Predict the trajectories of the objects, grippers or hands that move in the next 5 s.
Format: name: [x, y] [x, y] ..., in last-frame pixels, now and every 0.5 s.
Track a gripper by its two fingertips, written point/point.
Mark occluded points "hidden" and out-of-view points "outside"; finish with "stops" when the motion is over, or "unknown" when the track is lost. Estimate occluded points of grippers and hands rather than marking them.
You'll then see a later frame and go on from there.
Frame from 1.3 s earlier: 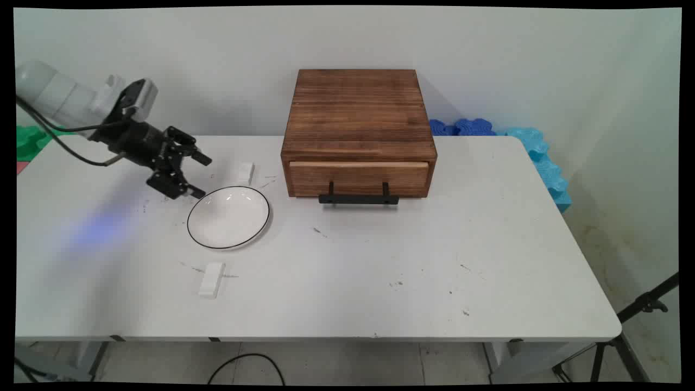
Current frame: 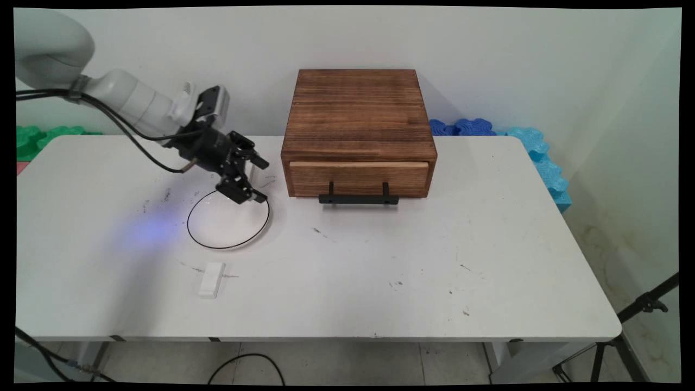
wooden drawer with black handle: [358, 174] [358, 174] [358, 174] [358, 174] [358, 174] [358, 174] [358, 174] [358, 175] [359, 179] [359, 183] [360, 188]
black robot gripper: [267, 165]/[265, 199] [289, 170]/[289, 204] [311, 174]/[313, 209] [326, 178]/[330, 213] [342, 182]/[347, 217] [356, 187]/[361, 223] [359, 193]/[365, 228] [360, 197]/[366, 232] [361, 206]/[366, 242] [361, 216]/[367, 252] [360, 225]/[367, 263]

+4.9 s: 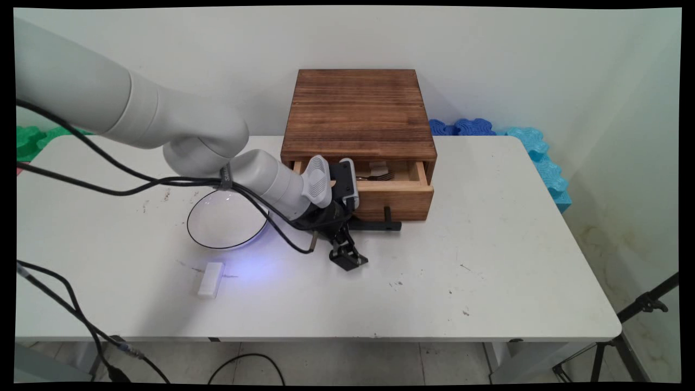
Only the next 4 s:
wooden drawer with black handle: [359, 187] [360, 193] [361, 199] [362, 206] [362, 212] [363, 218] [364, 224] [364, 229] [365, 234]
black robot gripper: [361, 224]/[367, 261] [359, 236]/[365, 275] [358, 247]/[363, 290] [357, 259]/[361, 305] [355, 270]/[359, 320] [354, 283]/[358, 336] [354, 295]/[356, 349] [353, 304]/[355, 361] [352, 311]/[354, 370]

